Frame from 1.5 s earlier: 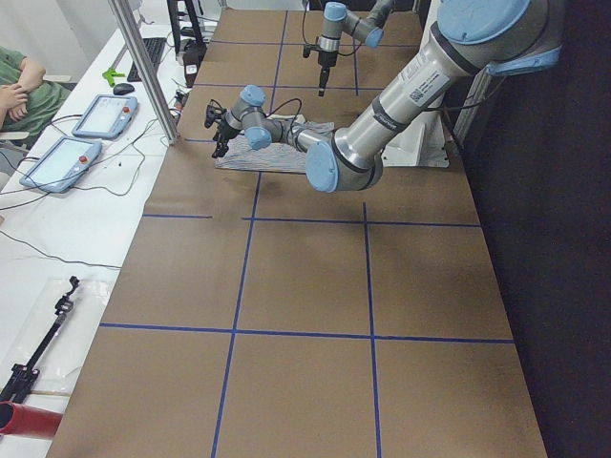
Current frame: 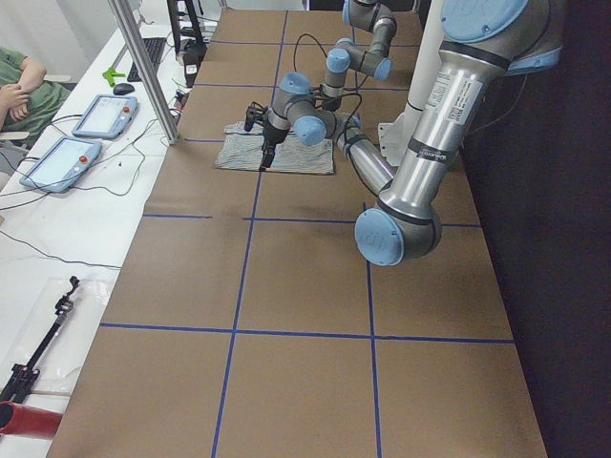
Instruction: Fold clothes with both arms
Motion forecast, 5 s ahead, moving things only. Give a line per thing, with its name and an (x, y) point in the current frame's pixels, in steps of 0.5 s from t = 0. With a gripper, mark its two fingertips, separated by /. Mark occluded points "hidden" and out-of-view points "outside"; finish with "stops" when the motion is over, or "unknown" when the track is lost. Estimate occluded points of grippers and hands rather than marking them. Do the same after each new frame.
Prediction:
robot's right gripper: (331, 135)/(326, 123) (334, 135)/(330, 126) (331, 133)/(329, 127) (329, 127)/(329, 127) (329, 117)/(329, 117) (328, 114)/(328, 114) (321, 117)/(316, 106) (321, 128)/(314, 114) (323, 129)/(316, 114) (317, 118)/(310, 103) (310, 101)/(303, 87)

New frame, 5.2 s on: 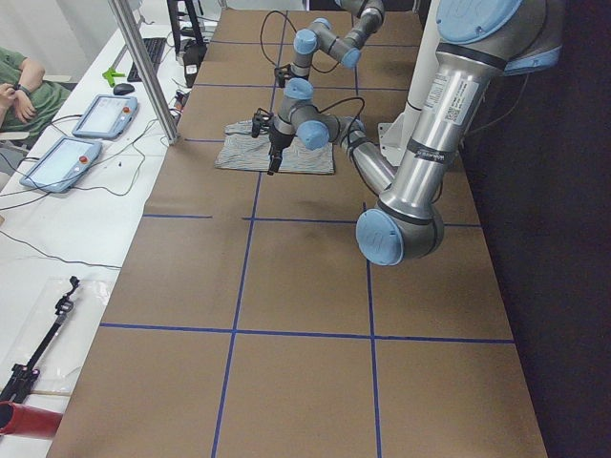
robot's right gripper: (299, 110)/(293, 96) (281, 128)/(275, 112) (283, 132)/(277, 116) (282, 130)/(276, 114) (279, 91)/(272, 77) (267, 92)/(261, 77) (250, 116)/(245, 101) (250, 131)/(244, 115) (247, 130)/(242, 113) (235, 110)/(230, 94) (245, 105)/(243, 91)

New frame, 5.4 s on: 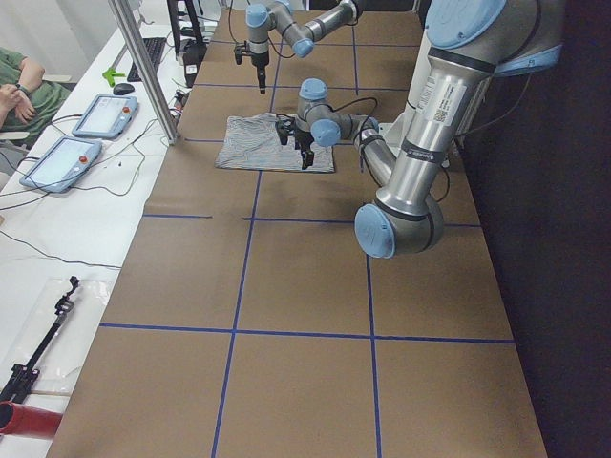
robot's left gripper: (305, 169)/(298, 151) (329, 171)/(317, 156) (333, 175)/(321, 161) (331, 173)/(323, 163) (327, 165)/(327, 165) stops
robot's right gripper: (265, 94)/(264, 81) (283, 80)/(284, 69) (285, 81)/(286, 69) (285, 81)/(286, 70) (287, 82)/(288, 70) (304, 98)/(310, 86) (322, 120)/(333, 110) (322, 126)/(335, 117) (320, 131)/(334, 121) (319, 132)/(333, 123) (323, 131)/(331, 126)

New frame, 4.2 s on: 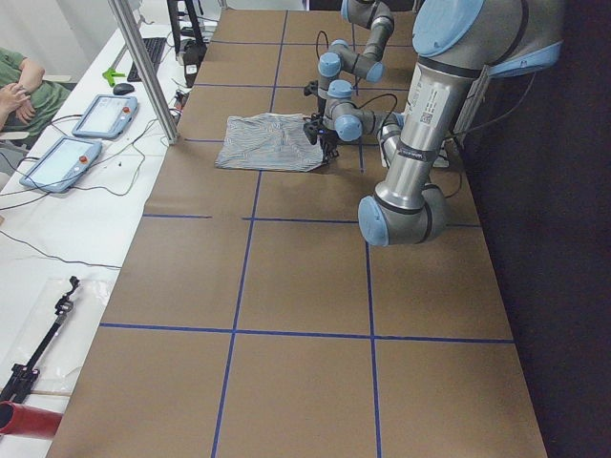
striped shirt: (275, 143) (275, 143) (275, 143) (275, 142) (287, 143) (297, 144) (290, 146) (285, 147) (280, 146) stops
robot's left gripper: (326, 162)/(326, 161) (326, 162)/(326, 161) (326, 162)/(326, 161) (326, 161)/(326, 161) (332, 157)/(332, 157) (356, 150)/(356, 150) (329, 146)/(328, 145) (299, 151)/(299, 150) (260, 164)/(258, 159) (242, 175)/(237, 157) (239, 176)/(236, 157)
robot's right gripper: (319, 132)/(333, 123) (320, 132)/(333, 123) (325, 130)/(329, 127) (326, 128)/(327, 128) (329, 124)/(330, 123) (348, 117)/(348, 116) (323, 113)/(324, 112) (289, 121)/(290, 120) (256, 124)/(259, 123) (237, 118)/(249, 111) (254, 127)/(259, 114)

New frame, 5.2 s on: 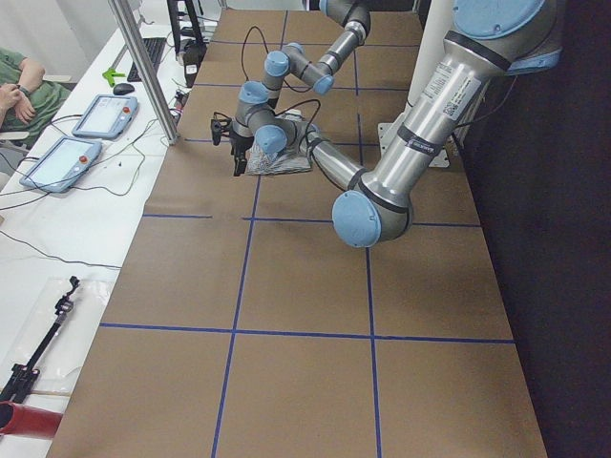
robot's left gripper: (237, 176)/(235, 156) (236, 175)/(234, 155) (236, 175)/(234, 155) (216, 179)/(217, 158) (193, 227)/(204, 203) (199, 307)/(221, 280) (233, 355)/(254, 324) (241, 357)/(258, 325) (252, 329)/(266, 297) stops
robot's right gripper: (262, 133)/(264, 118) (260, 133)/(258, 117) (242, 118)/(239, 101) (232, 93)/(230, 79) (252, 40)/(250, 30) (288, 9)/(284, 1) (298, 11)/(295, 4) (303, 9)/(300, 2) (306, 10)/(304, 4) stops

